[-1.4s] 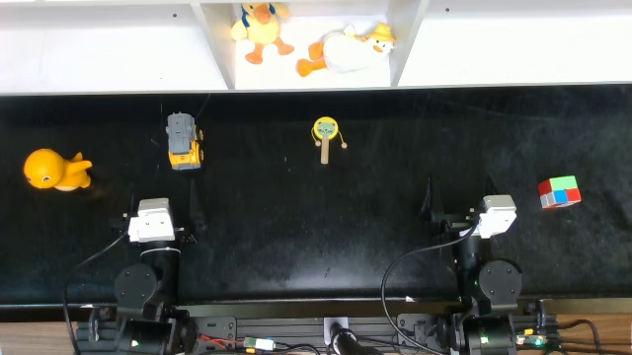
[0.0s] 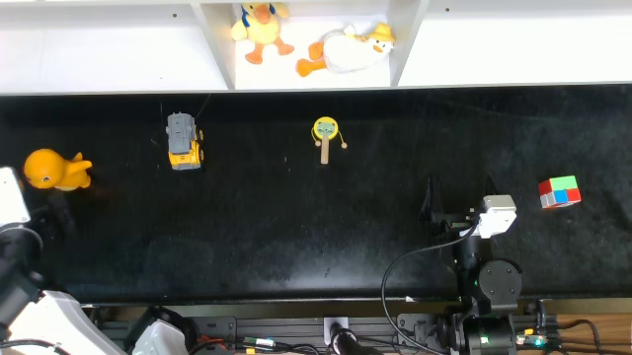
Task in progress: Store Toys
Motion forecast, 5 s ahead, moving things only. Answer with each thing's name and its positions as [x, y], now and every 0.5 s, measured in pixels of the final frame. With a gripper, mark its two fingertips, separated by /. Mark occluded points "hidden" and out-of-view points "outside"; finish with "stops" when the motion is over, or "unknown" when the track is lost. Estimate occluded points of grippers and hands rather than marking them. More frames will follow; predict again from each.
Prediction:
orange dinosaur toy: [57, 171] [57, 171] [57, 171] [58, 158] [70, 138] [53, 100] [38, 74] [43, 66] [48, 58] stops
left gripper: [2, 197]/[57, 183] [13, 190]/[58, 178] [25, 183]/[59, 173] [31, 169]/[60, 158] [45, 151]/[74, 139] [28, 112]/[59, 98] [16, 86]/[46, 71] [23, 79]/[52, 63] [30, 72]/[59, 55] [28, 72]/[68, 49] [24, 75]/[75, 45]

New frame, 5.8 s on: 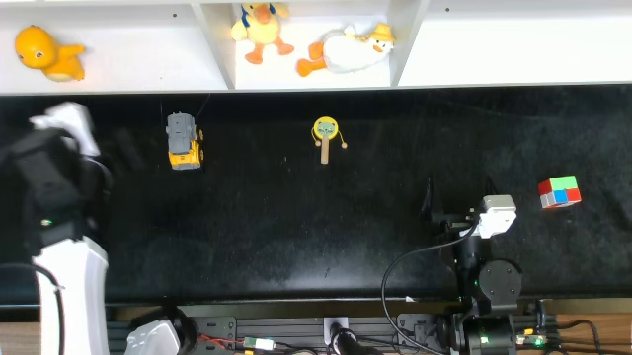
yellow and grey toy truck: [184, 142] [184, 142] [184, 142] [184, 142] [183, 141] [173, 126] [168, 115] [169, 91] [171, 74] [173, 58] [173, 58]
left gripper: [71, 150]/[128, 130] [132, 156]/[193, 146] [150, 153]/[209, 144] [157, 150]/[214, 142] [164, 149]/[205, 142] [158, 134]/[191, 128] [152, 124]/[185, 117] [153, 99]/[186, 91] [150, 82]/[193, 72] [145, 69]/[200, 56] [141, 108]/[198, 100]

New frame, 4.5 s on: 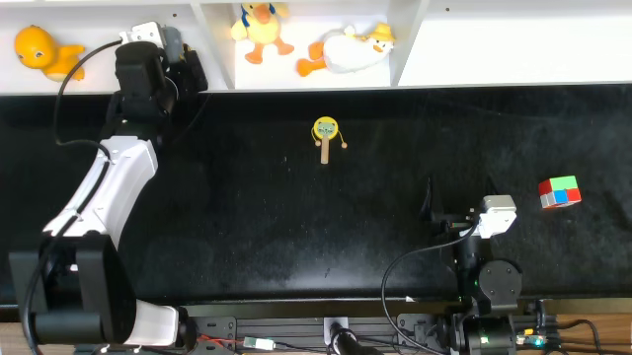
left gripper: [145, 69]/[200, 56] [141, 108]/[198, 100] [136, 147]/[196, 144] [139, 174]/[198, 173] [142, 181]/[200, 180] stops
right gripper: [430, 177]/[488, 176] [430, 177]/[488, 176] [430, 177]/[488, 176] [430, 177]/[488, 176] [430, 177]/[488, 176] [430, 177]/[488, 176] [430, 177]/[488, 176] [421, 168]/[479, 172] [378, 169]/[437, 168] [330, 169]/[390, 161] [300, 156]/[356, 148]

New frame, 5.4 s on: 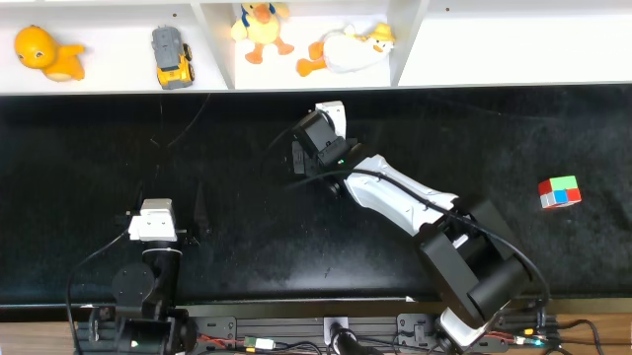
yellow rattle drum: hidden hidden hidden [319, 135] [337, 142] [417, 171] [441, 98] [439, 49] [442, 45] stops
right gripper: [297, 150]/[353, 147] [296, 147]/[352, 145] [306, 146]/[340, 145] [319, 146]/[326, 146] [336, 154]/[343, 154] [415, 182]/[423, 182] [441, 110]/[449, 108] [441, 61]/[448, 58] [445, 56]/[452, 53] [421, 64]/[474, 46] [442, 133]/[500, 124]

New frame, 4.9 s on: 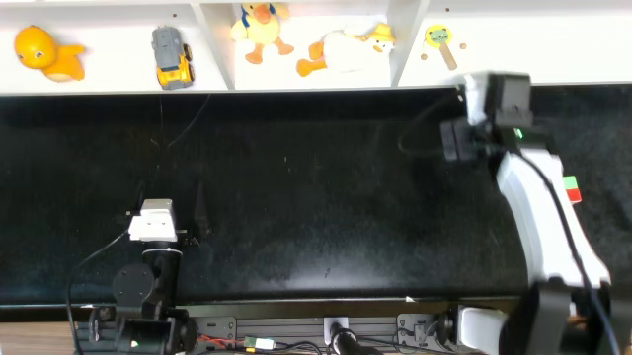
multicoloured puzzle cube: [560, 192] [560, 192] hidden [560, 192] [560, 192] [559, 192] [563, 175] [566, 129] [556, 78] [545, 55] [540, 53]
right gripper: [440, 126]/[498, 116] [449, 158]/[509, 153] [510, 153]/[567, 164] [535, 196]/[590, 205] [533, 191]/[587, 197] [537, 188]/[583, 195] [549, 172]/[577, 177] [552, 126]/[580, 131] [543, 75]/[570, 81] [527, 51]/[569, 59] [515, 70]/[569, 79]

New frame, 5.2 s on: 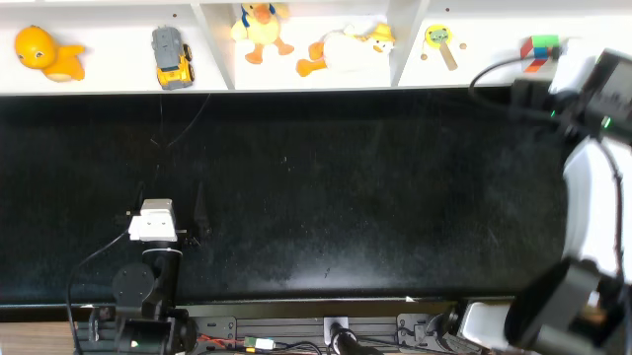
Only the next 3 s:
right gripper: [512, 84]/[568, 93] [469, 120]/[528, 127] [450, 150]/[509, 157] [445, 171]/[502, 177] [434, 175]/[494, 174] stops

